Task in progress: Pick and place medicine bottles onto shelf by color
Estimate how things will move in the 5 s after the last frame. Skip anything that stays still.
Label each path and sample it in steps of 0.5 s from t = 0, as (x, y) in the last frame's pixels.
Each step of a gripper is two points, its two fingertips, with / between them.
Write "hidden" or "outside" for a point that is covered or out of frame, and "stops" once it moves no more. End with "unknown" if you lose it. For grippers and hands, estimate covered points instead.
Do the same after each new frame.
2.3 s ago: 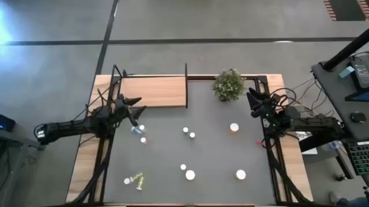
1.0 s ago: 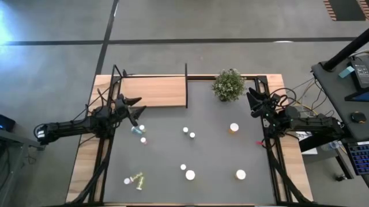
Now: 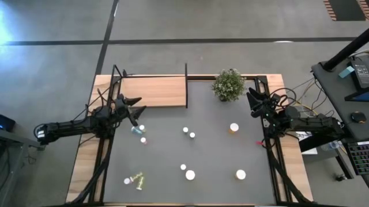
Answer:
robot's left gripper: (143, 100)/(147, 107) (143, 100)/(147, 107) (143, 100)/(147, 107) (143, 100)/(147, 107) (143, 100)/(147, 107) (143, 99)/(147, 106) (135, 90)/(140, 98) (124, 81)/(130, 88) (127, 77)/(133, 82) (136, 76)/(143, 80) (159, 89)/(165, 94)

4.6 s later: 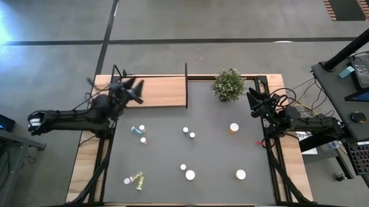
robot's left gripper: (140, 78)/(146, 81) (162, 91)/(166, 96) (169, 108)/(173, 112) (169, 116)/(172, 120) (160, 115)/(164, 121) (158, 115)/(161, 121) (157, 114)/(160, 119) (144, 117)/(151, 121) (138, 121)/(145, 125) (137, 123)/(145, 128) (140, 124)/(146, 127)

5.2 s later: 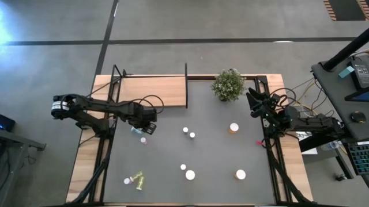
robot's left gripper: (141, 124)/(146, 127) (142, 125)/(145, 127) (147, 120)/(150, 122) (144, 103)/(146, 106) (141, 94)/(144, 96) (136, 87)/(139, 89) (131, 81)/(134, 83) stops

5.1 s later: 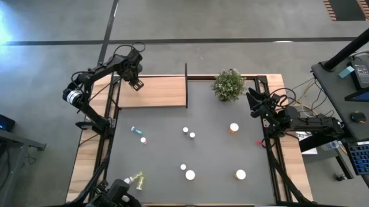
robot's left gripper: (130, 80)/(133, 82) (130, 80)/(133, 82) (130, 80)/(133, 83) (130, 79)/(133, 82) (130, 77)/(133, 80) (129, 72)/(132, 75) (147, 83)/(151, 86) (166, 100)/(169, 103) (177, 114)/(182, 119) (183, 121)/(187, 128) (185, 124)/(188, 133)

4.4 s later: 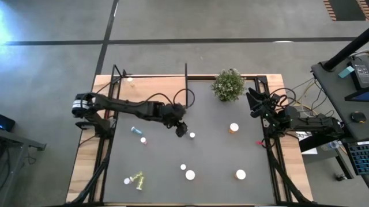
robot's left gripper: (182, 119)/(187, 126) (185, 124)/(188, 132) (185, 123)/(187, 130) (186, 124)/(187, 129) (186, 125)/(187, 128) (184, 125)/(186, 128) (180, 123)/(186, 127) (180, 126)/(187, 128) (182, 130)/(188, 132) (182, 129)/(186, 130) (186, 126)/(188, 128)

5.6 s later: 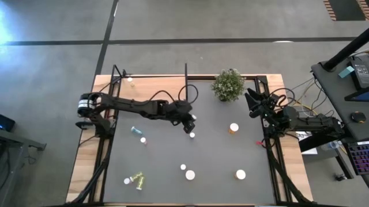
pink bottle with white cap: (192, 119) (199, 111) (189, 98) (167, 91) (156, 91) (152, 92) (152, 91) (147, 88) stops
robot's left gripper: (193, 115)/(195, 118) (202, 108)/(203, 111) (192, 92)/(194, 95) (163, 86)/(166, 87) (152, 90)/(155, 91) (150, 89)/(153, 90) (149, 89)/(152, 89) (145, 86)/(148, 86) (143, 85)/(146, 85) (143, 87)/(146, 87) (141, 88)/(147, 89)

